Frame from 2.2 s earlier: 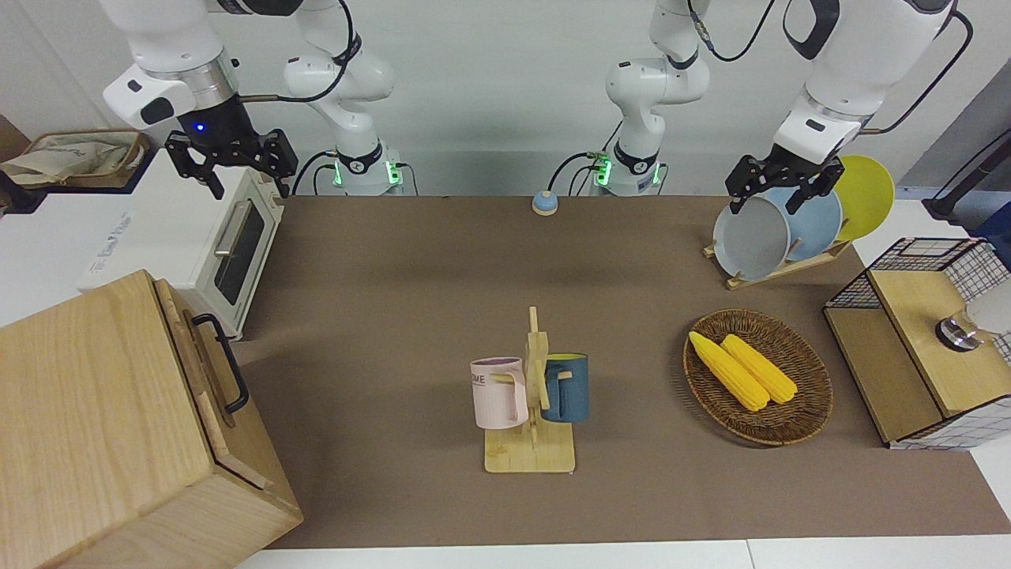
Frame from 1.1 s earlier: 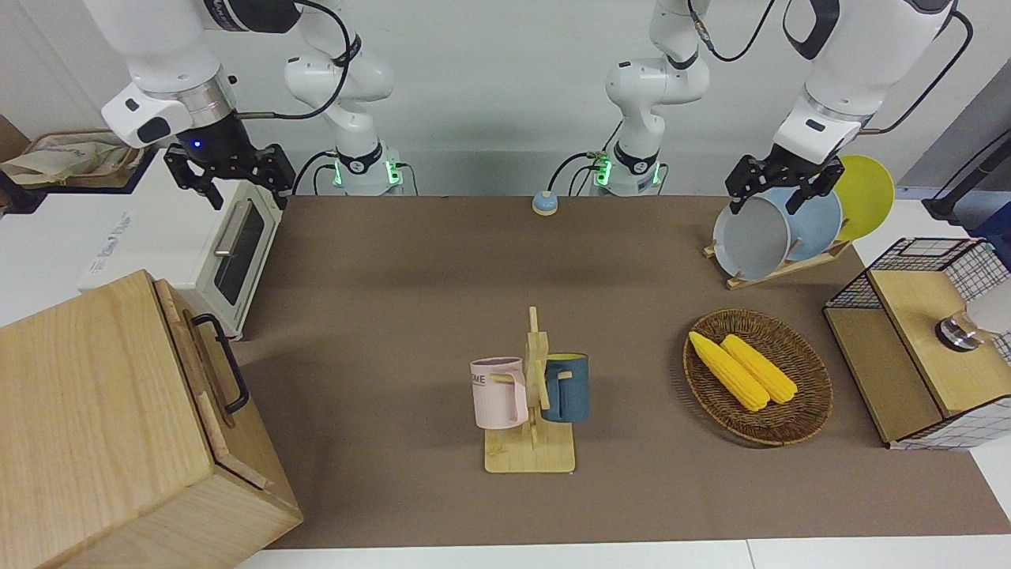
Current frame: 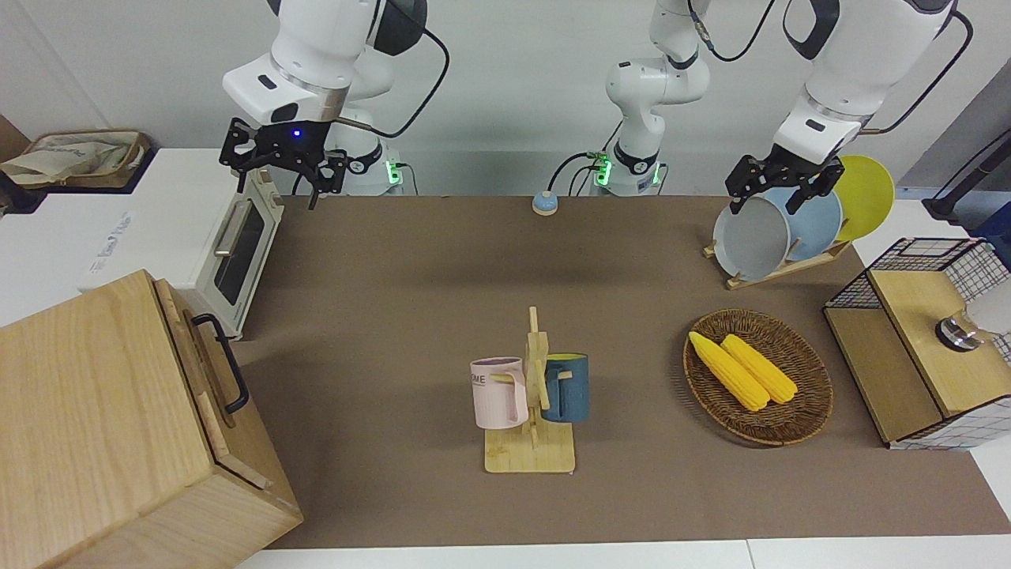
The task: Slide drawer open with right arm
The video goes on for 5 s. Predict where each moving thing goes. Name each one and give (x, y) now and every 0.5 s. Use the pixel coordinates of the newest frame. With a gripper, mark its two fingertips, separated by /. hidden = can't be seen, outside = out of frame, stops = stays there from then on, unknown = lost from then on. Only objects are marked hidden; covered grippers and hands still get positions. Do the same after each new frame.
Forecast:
left gripper: (240, 191)/(311, 209) (246, 195)/(315, 217) (267, 209)/(321, 237) (282, 226)/(320, 257) (284, 234)/(319, 264) (269, 269)/(301, 297) (254, 304)/(283, 329) (239, 335)/(265, 359) (221, 350)/(245, 373) (213, 363)/(228, 376) (220, 365)/(228, 373)

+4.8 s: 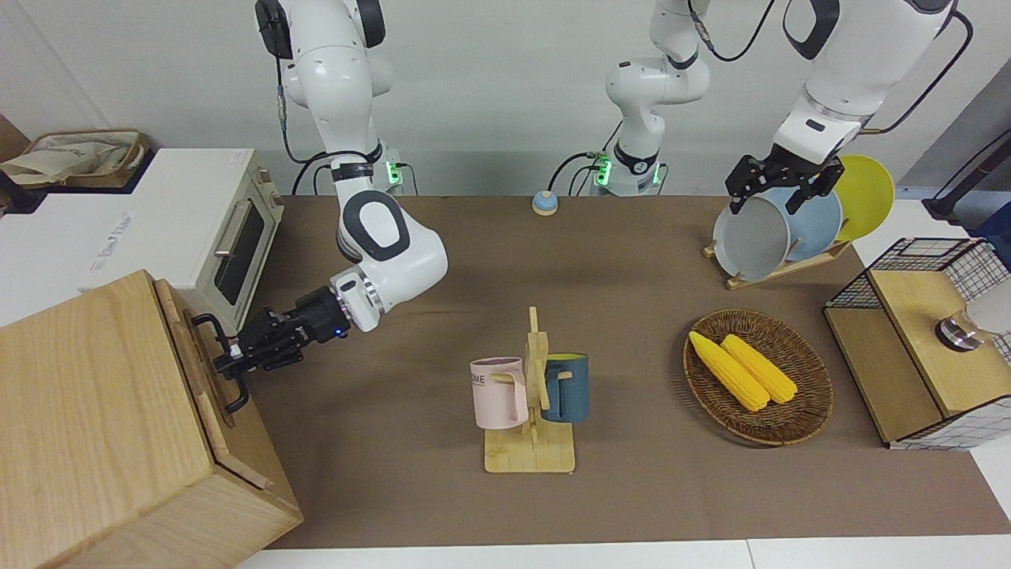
wooden drawer with black handle: (126, 425) (135, 420) (153, 410) (234, 369) (263, 355) (283, 345) stops
small green box: hidden hidden (192, 370) (277, 329) (305, 316) (326, 307) stops
left gripper: (216, 367)/(224, 375) (226, 362)/(234, 370) (246, 352)/(253, 360) (329, 312)/(337, 320) (359, 298)/(366, 306) (380, 289)/(387, 297) (385, 286)/(391, 297) (397, 280)/(408, 295) (412, 271)/(431, 293) (426, 255)/(459, 279) (382, 226)/(433, 243)

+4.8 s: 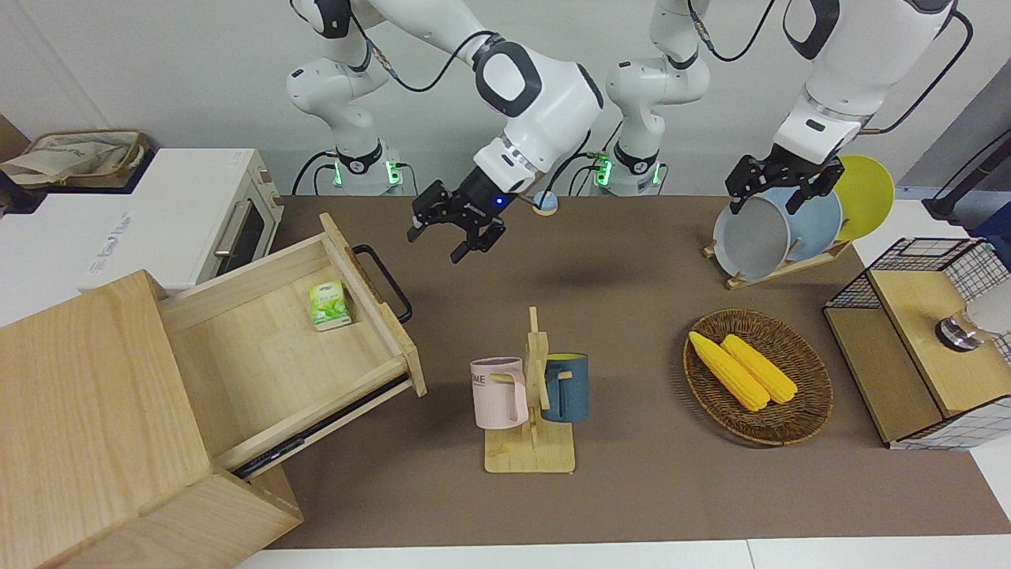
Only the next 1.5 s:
left gripper: (409, 240)/(453, 261) (341, 205)/(403, 217) (297, 195)/(364, 202) (235, 205)/(302, 206)

